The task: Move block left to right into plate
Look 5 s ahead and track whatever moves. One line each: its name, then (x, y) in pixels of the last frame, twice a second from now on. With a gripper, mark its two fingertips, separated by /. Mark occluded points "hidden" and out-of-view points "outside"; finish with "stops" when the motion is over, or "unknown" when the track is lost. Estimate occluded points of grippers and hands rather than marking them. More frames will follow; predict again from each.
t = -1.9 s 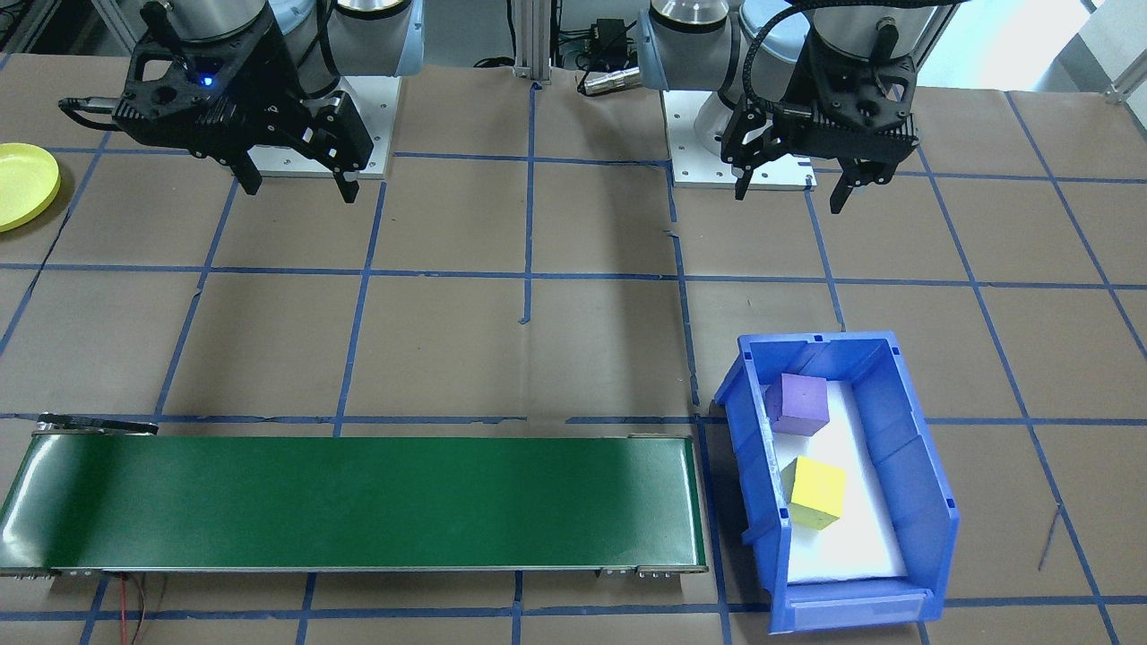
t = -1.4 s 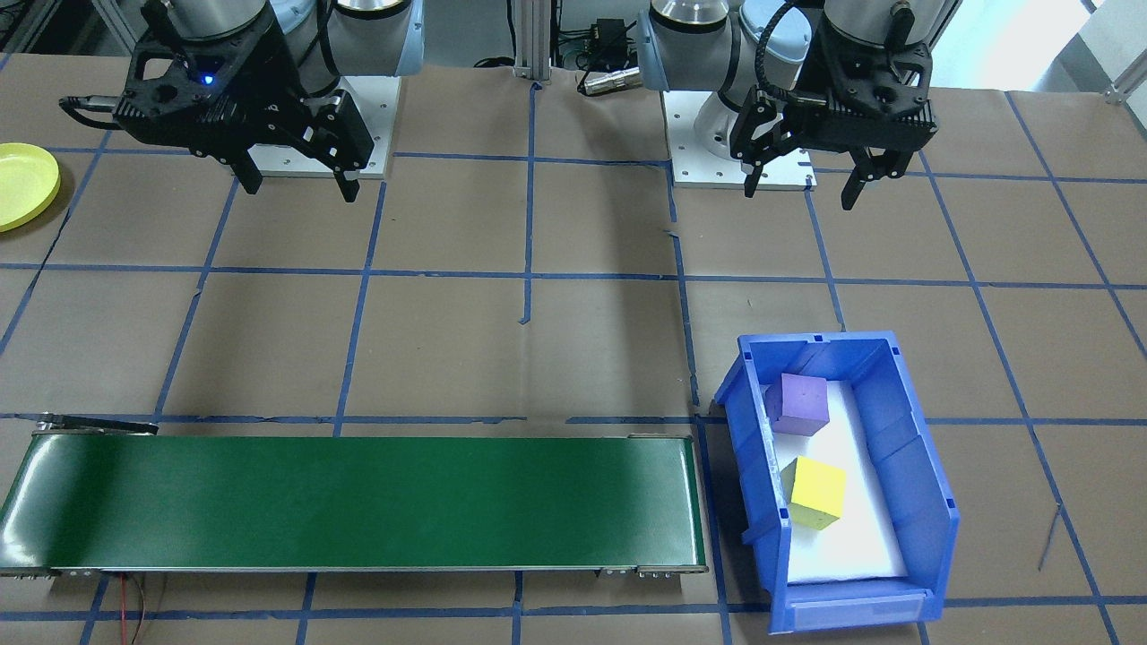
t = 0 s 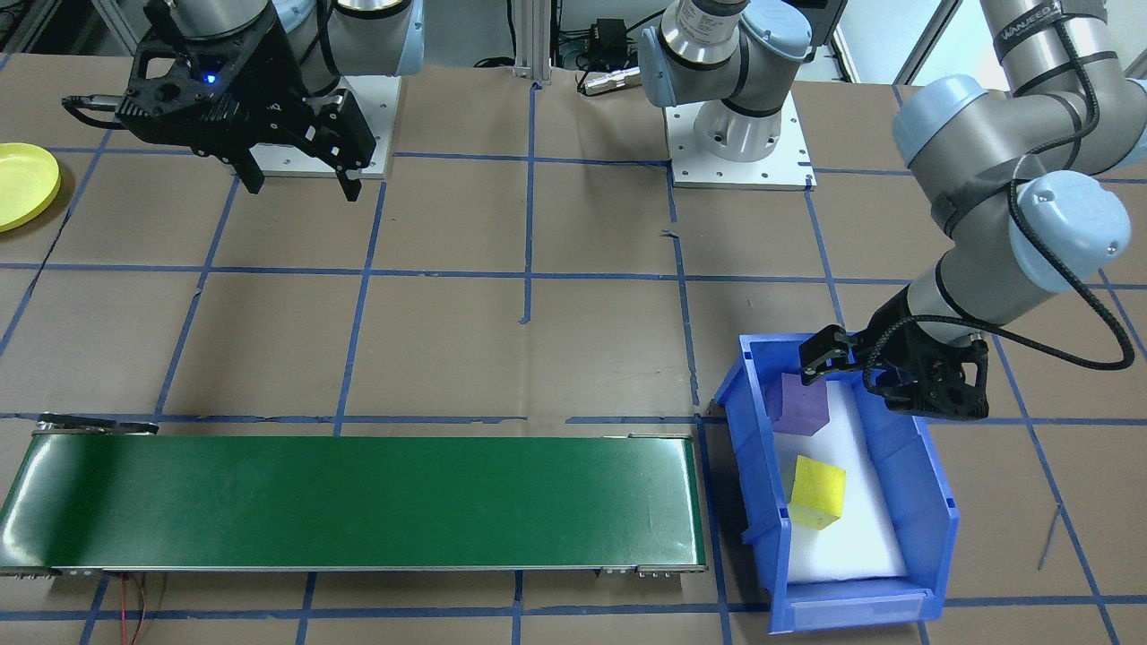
purple cube: (798, 403) (798, 403) (798, 403) (798, 403) (759, 403) (720, 403) (675, 423) (625, 466) (587, 486) (559, 487) (530, 487)
right gripper: (808, 382)/(896, 408) (798, 390)/(873, 413) (787, 398)/(850, 417) (776, 406)/(827, 421) (739, 399)/(789, 413) (700, 391)/(751, 405) (656, 404)/(714, 421) (607, 439)/(678, 461) (646, 459)/(733, 490) (727, 464)/(821, 499) (766, 464)/(853, 498)

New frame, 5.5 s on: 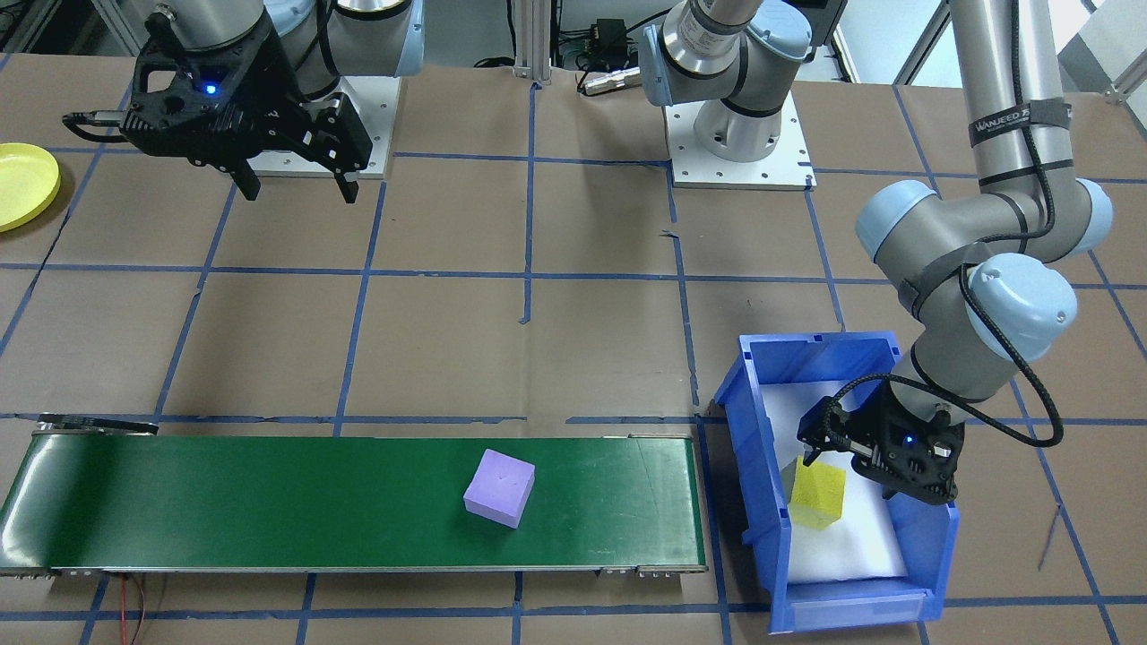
purple cube: (500, 487) (469, 487) (440, 487) (411, 487) (381, 487) (352, 487) (322, 487) (294, 487) (266, 487) (237, 487) (208, 487)
yellow cube: (814, 493) (814, 493) (816, 493) (818, 494) (780, 484) (724, 469) (667, 453) (634, 466) (613, 485) (584, 485) (556, 484)
left gripper: (253, 199)/(351, 201) (219, 200)/(322, 207) (128, 211)/(209, 216) (31, 222)/(85, 225) (0, 289)/(55, 279) (0, 381)/(66, 355) (0, 473)/(78, 430) (19, 488)/(111, 453) (49, 474)/(151, 451) (84, 492)/(178, 462) (116, 509)/(204, 474)
right gripper: (806, 464)/(887, 496) (797, 467)/(876, 498) (795, 477)/(864, 502) (794, 488)/(852, 506) (756, 476)/(811, 492) (701, 455)/(756, 470) (647, 434)/(702, 448) (619, 440)/(685, 461) (623, 431)/(704, 458) (675, 341)/(763, 362) (724, 256)/(819, 270)

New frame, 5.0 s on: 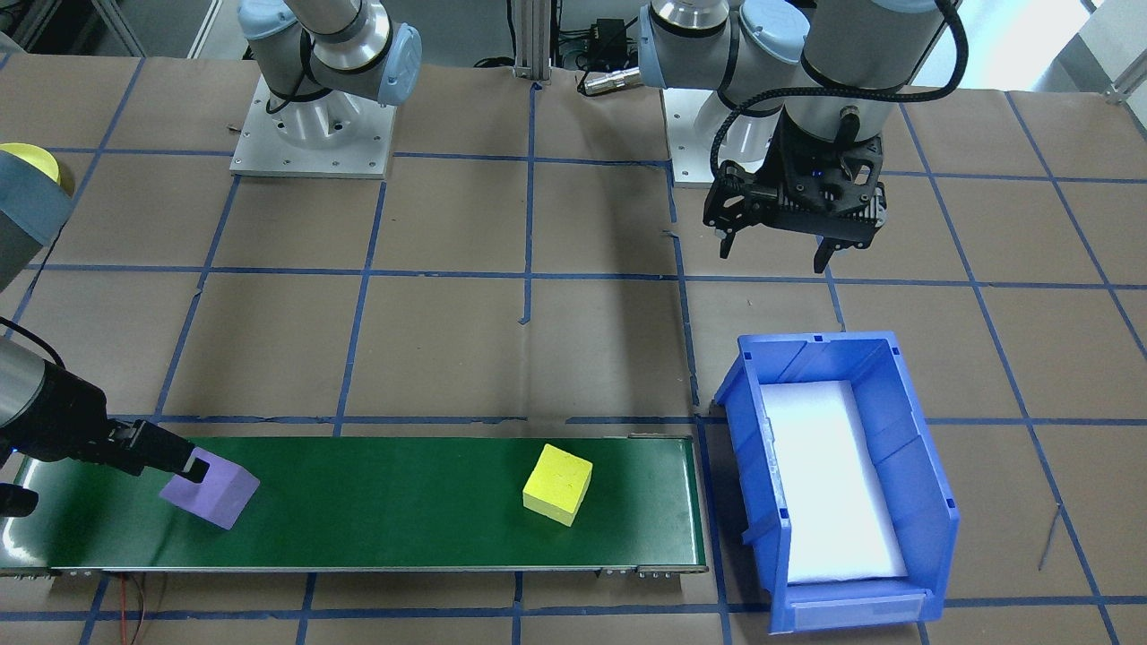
purple cube: (210, 487) (180, 487) (155, 487) (130, 486) (108, 486) hidden hidden hidden hidden hidden hidden
yellow cube: (557, 484) (530, 484) (501, 484) (473, 484) (444, 484) (415, 484) (387, 484) (358, 484) (329, 484) (299, 484) (269, 484)
left gripper: (117, 509)/(204, 473) (108, 515)/(199, 484) (97, 513)/(181, 485) (85, 509)/(162, 484) (75, 505)/(145, 484) outside outside outside outside outside outside

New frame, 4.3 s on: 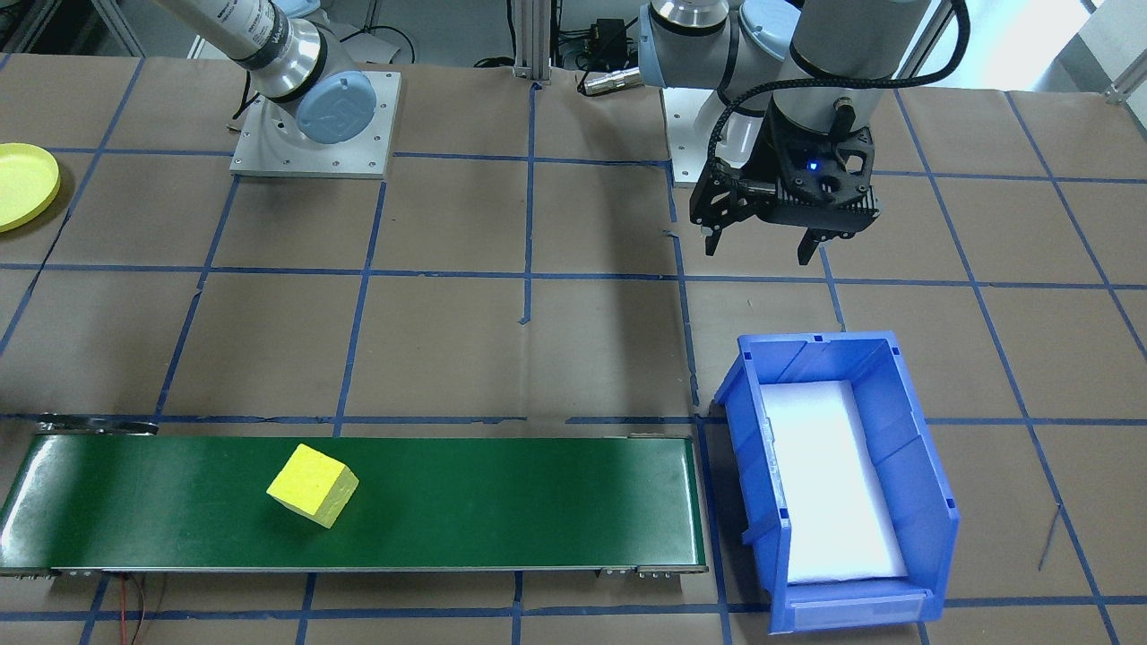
yellow cube: (312, 484) (282, 484) (252, 484) (222, 484) (193, 484) (163, 484) (140, 481) (118, 477) (97, 473) hidden hidden
left gripper: outside outside outside (3, 479)/(80, 446) (13, 491)/(101, 460) (24, 502)/(122, 475) (36, 498)/(129, 479) (48, 488)/(131, 481) (61, 478)/(133, 482) outside outside
right gripper: (710, 254)/(803, 263) (717, 254)/(812, 263) (724, 253)/(821, 263) stops

